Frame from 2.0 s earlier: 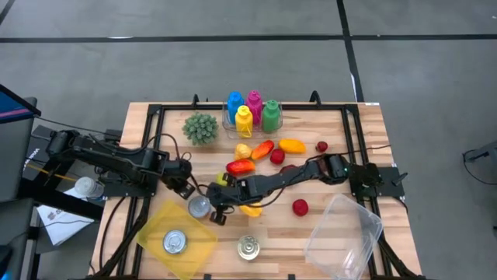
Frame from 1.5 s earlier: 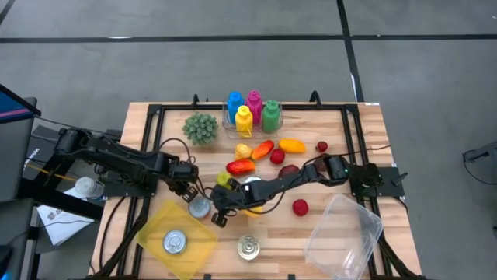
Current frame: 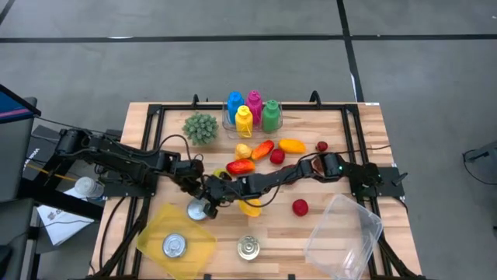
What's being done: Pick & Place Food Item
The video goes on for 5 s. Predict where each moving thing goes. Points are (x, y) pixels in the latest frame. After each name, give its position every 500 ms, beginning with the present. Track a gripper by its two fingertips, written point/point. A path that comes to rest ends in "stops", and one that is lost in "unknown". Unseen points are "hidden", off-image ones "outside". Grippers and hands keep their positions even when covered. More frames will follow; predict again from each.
red-labelled tin can: (198, 209) (198, 209) (199, 209) (202, 206) (205, 193) (205, 187) (203, 185) (205, 188) (209, 194) (212, 193) (209, 184)
robot's left gripper: (201, 195)/(201, 195) (190, 193)/(190, 193) (185, 197)/(185, 197) (191, 198)/(191, 198) (197, 196)/(197, 196) (198, 194)/(198, 194) (197, 183)/(197, 184) (207, 179)/(202, 194) (213, 186)/(205, 199) (213, 190)/(210, 196) (209, 180)/(207, 187)
robot's right gripper: (203, 196)/(203, 196) (208, 207)/(208, 207) (206, 214)/(206, 214) (214, 196)/(214, 196) (216, 190)/(216, 190) (215, 191)/(215, 191) (226, 183)/(226, 183) (249, 182)/(250, 176) (251, 184)/(252, 177) (253, 185)/(255, 179) (249, 187)/(250, 180)

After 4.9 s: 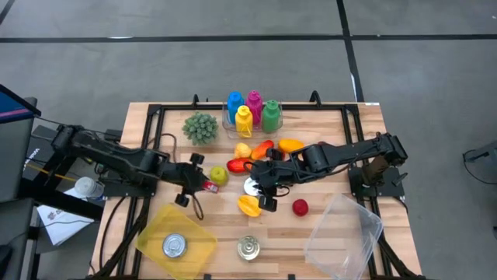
red-labelled tin can: (208, 186) (210, 174) (219, 171) (227, 167) (235, 163) (239, 159) (239, 154) (239, 152) (227, 163) (197, 193) (176, 224)
robot's left gripper: (209, 181)/(207, 188) (207, 168)/(206, 177) (213, 167)/(212, 176) (213, 166)/(213, 175) (211, 157)/(213, 167) (218, 154)/(219, 147) (233, 153)/(232, 144) (232, 155)/(232, 150) (231, 151)/(230, 147) (199, 184)/(200, 185) (167, 217)/(169, 222)
robot's right gripper: (253, 187)/(254, 180) (229, 187)/(229, 170) (220, 183)/(222, 163) (221, 180)/(221, 171) (241, 167)/(242, 158) (247, 160)/(246, 153) (245, 155)/(244, 148) (245, 153)/(244, 146) (241, 161)/(247, 139) (266, 174)/(275, 153) (268, 170)/(278, 150)

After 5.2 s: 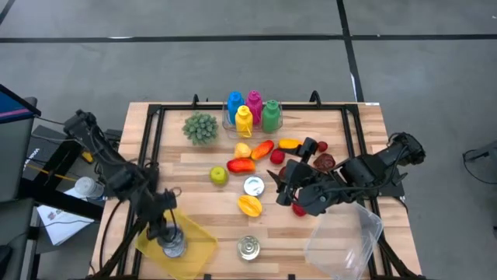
red-labelled tin can: (170, 236) (183, 249) (193, 248) (194, 248) (196, 249) (200, 249) (200, 249) hidden hidden hidden (186, 236)
robot's left gripper: (165, 228)/(166, 234) (179, 241)/(179, 247) (193, 239)/(192, 246) (194, 242)/(192, 248) (193, 241)/(189, 252) (193, 225)/(189, 238) (187, 248)/(184, 253) (201, 266)/(201, 266) (204, 256)/(204, 256) (199, 245)/(199, 245) (192, 236)/(191, 238)
robot's right gripper: (268, 169)/(278, 149) (268, 171)/(277, 150) (268, 175)/(277, 154) (268, 176)/(277, 155) (268, 175)/(277, 154) (268, 175)/(277, 154) (270, 173)/(278, 152) (276, 164)/(284, 144) (282, 162)/(289, 143) stops

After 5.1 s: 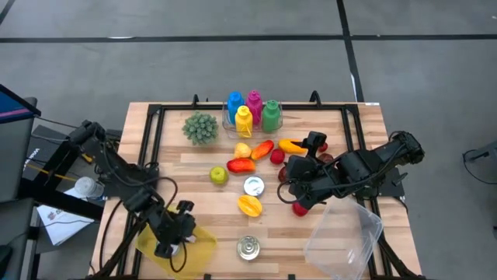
red-labelled tin can: (186, 236) (187, 236) (188, 235) (189, 243) (190, 247) (191, 250) (194, 247) (194, 253) (192, 253) (190, 252) (188, 251)
robot's left gripper: (191, 236)/(189, 241) (190, 226)/(184, 243) (188, 228)/(183, 239) (187, 236)/(185, 244) (190, 246)/(189, 253) (190, 245)/(189, 251) (190, 241)/(188, 255) (195, 227)/(193, 238) (199, 208)/(196, 216) (196, 220)/(187, 231) (189, 240)/(174, 253)
robot's right gripper: (284, 161)/(291, 142) (284, 161)/(291, 142) (284, 159)/(291, 140) (284, 159)/(291, 140) (284, 159)/(291, 140) (284, 159)/(291, 140) (284, 159)/(291, 140) (286, 158)/(293, 139) (301, 151)/(310, 131) (310, 148)/(320, 128) (304, 154)/(315, 136)

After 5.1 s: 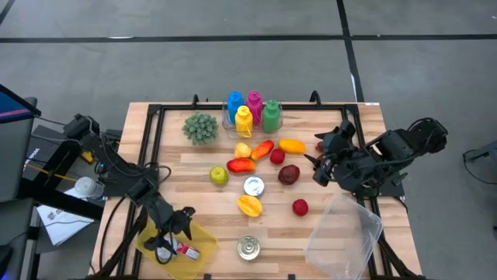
red-labelled tin can: (188, 251) (188, 252) (188, 252) (191, 249) (190, 247) (188, 248) (189, 248) (192, 246) (192, 246) (195, 244) (200, 242)
robot's left gripper: (189, 241)/(175, 255) (190, 249)/(179, 264) (190, 249)/(184, 259) (189, 249)/(187, 255) (189, 243)/(187, 247) (188, 243)/(187, 246) (190, 240)/(189, 244) (191, 241)/(191, 245) (192, 240)/(192, 243) (193, 236)/(192, 242) (187, 237)/(186, 240)

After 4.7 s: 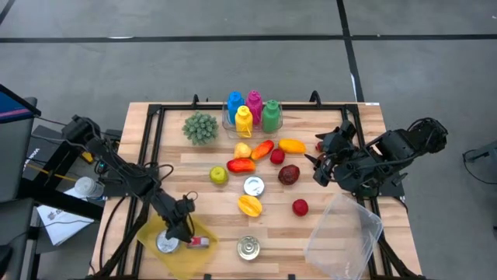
robot's left gripper: (191, 236)/(190, 242) (184, 237)/(182, 239) (175, 250)/(175, 250) (186, 242)/(177, 259) (197, 245)/(192, 261) (195, 238)/(191, 251) (190, 236)/(188, 246) (192, 239)/(190, 247) (188, 241)/(182, 257) (191, 230)/(188, 247) (192, 231)/(190, 247)
robot's right gripper: (305, 154)/(315, 136) (287, 171)/(294, 151) (271, 183)/(279, 164) stops

